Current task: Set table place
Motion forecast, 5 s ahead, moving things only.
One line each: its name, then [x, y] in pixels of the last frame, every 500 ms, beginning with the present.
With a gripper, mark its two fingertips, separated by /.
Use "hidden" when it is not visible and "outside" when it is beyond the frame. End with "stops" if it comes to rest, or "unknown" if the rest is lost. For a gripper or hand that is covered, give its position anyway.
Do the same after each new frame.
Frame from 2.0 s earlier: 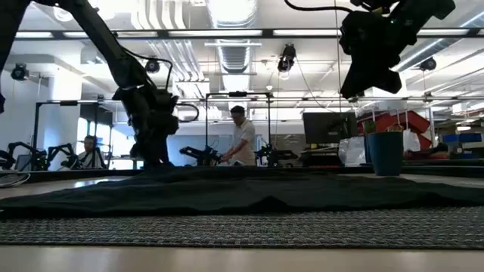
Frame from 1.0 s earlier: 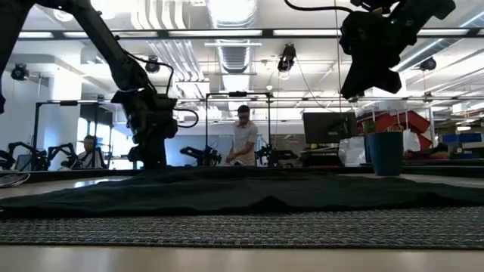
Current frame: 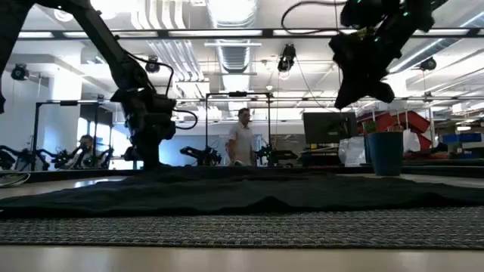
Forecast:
left gripper: [154, 172]/[151, 172] [154, 172]/[151, 172] [154, 172]/[151, 172] [154, 172]/[151, 172] [154, 172]/[151, 172] [154, 171]/[151, 171] [154, 169]/[151, 169] [154, 169]/[151, 169] [154, 169]/[151, 169] [154, 159]/[151, 159] [152, 148]/[149, 148]
right gripper: [334, 106]/[340, 110] [328, 128]/[334, 130] [321, 150]/[328, 151] [316, 168]/[324, 168] [316, 172]/[325, 172] [315, 173]/[325, 173] [316, 173]/[324, 173] [317, 173]/[323, 173] [318, 172]/[322, 172] [317, 164]/[321, 164] [316, 155]/[320, 155]

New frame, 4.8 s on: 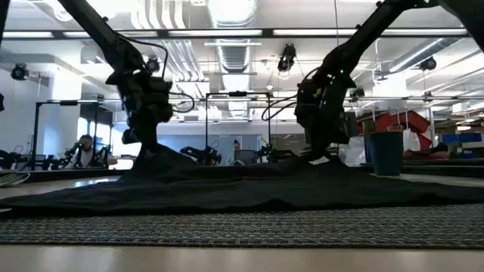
black cloth napkin: [244, 187] [244, 182] [244, 179] [244, 174] [243, 165] [242, 161] [242, 156] [242, 151] [241, 149] [240, 151] [239, 154]
left gripper: [154, 153]/[150, 153] [150, 142]/[147, 142] [152, 139]/[149, 139] [151, 121]/[148, 121] [150, 109]/[147, 109] [145, 102]/[141, 102] [135, 91]/[130, 91] [125, 79]/[120, 79] [115, 74]/[110, 74] [106, 76]/[100, 76] [98, 79]/[90, 79]
right gripper: [316, 158]/[320, 158] [315, 150]/[319, 150] [319, 139]/[323, 139] [318, 128]/[322, 128] [331, 114]/[335, 114] [345, 112]/[350, 112] [348, 95]/[353, 95] [351, 78]/[356, 78] [357, 70]/[362, 70] [368, 76]/[374, 76] [379, 82]/[386, 82]

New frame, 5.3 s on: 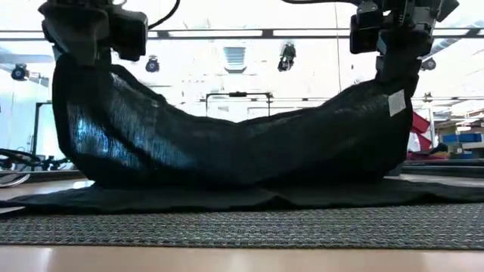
black cloth napkin: [238, 155] [238, 159] [237, 161] [235, 162] [236, 171] [245, 195] stops
left gripper: [92, 81]/[85, 80] [89, 88]/[80, 88] [85, 96]/[74, 95] [75, 106]/[60, 103] [63, 113]/[33, 106] [49, 113]/[0, 94] [60, 119]/[21, 100] [177, 79]/[185, 63] [205, 87]/[205, 80] [196, 107]/[196, 102] [184, 125]/[187, 122]
right gripper: [386, 85]/[393, 85] [403, 96]/[412, 96] [415, 106]/[425, 106] [426, 112]/[439, 111] [445, 113]/[463, 108] [461, 117]/[482, 102] [448, 110]/[482, 91] [334, 75]/[332, 52] [314, 64]/[305, 46] [325, 98]/[315, 85] [337, 142]/[327, 133]

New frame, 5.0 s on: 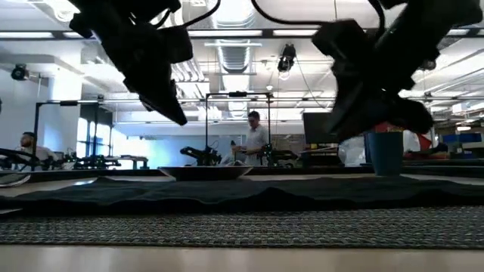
black cloth napkin: [245, 195] [245, 195] [245, 195] [245, 195] [245, 195] [245, 195] [244, 191] [244, 183] [251, 181] [258, 185] [265, 182]
left gripper: [184, 125]/[187, 122] [166, 137]/[169, 135] [131, 158]/[134, 157] [113, 173]/[117, 173] [105, 181]/[109, 181] [102, 181]/[106, 181] [115, 163]/[118, 163] [147, 135]/[150, 134] [170, 134]/[173, 133] [173, 150]/[176, 149] [188, 130]/[191, 129]
right gripper: [337, 142]/[327, 133] [308, 116]/[301, 108] [310, 115]/[302, 107] [315, 120]/[304, 110] [316, 120]/[305, 111] [316, 121]/[306, 112] [316, 119]/[306, 110] [317, 112]/[309, 104] [322, 107]/[313, 99] stops

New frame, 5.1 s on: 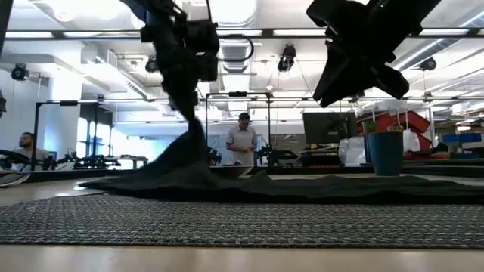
black cloth napkin: [267, 181] [259, 175] [258, 174] [263, 175] [271, 179] [277, 183] stops
left gripper: [191, 125]/[194, 123] [179, 123]/[182, 122] [181, 129]/[184, 129] [191, 138]/[194, 137] [192, 137]/[195, 136] [192, 136]/[196, 136] [202, 138]/[206, 136] [205, 128]/[208, 126] [198, 126]/[202, 124] [176, 128]/[180, 127] [163, 132]/[165, 130]
right gripper: [322, 107]/[313, 99] [321, 108]/[311, 100] [319, 108]/[310, 101] [317, 108]/[307, 101] [317, 107]/[306, 100] [319, 108]/[308, 100] [324, 111]/[313, 102] [343, 122]/[333, 111] [322, 114]/[313, 103] [302, 105]/[294, 96] [301, 105]/[293, 96]

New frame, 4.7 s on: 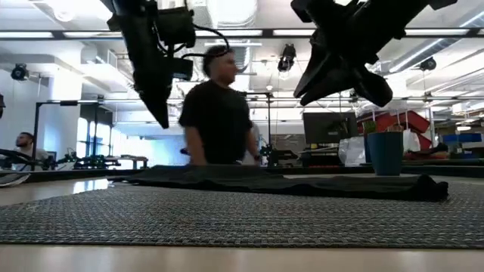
left gripper: [165, 129]/[169, 128] [163, 134]/[162, 131] [160, 138]/[155, 135] [158, 143]/[148, 138] [152, 155]/[144, 153] [151, 162]/[144, 162] [154, 167]/[146, 166] [156, 170]/[148, 169] [154, 171]/[149, 170] [155, 168]/[150, 169] [167, 147]/[163, 148]

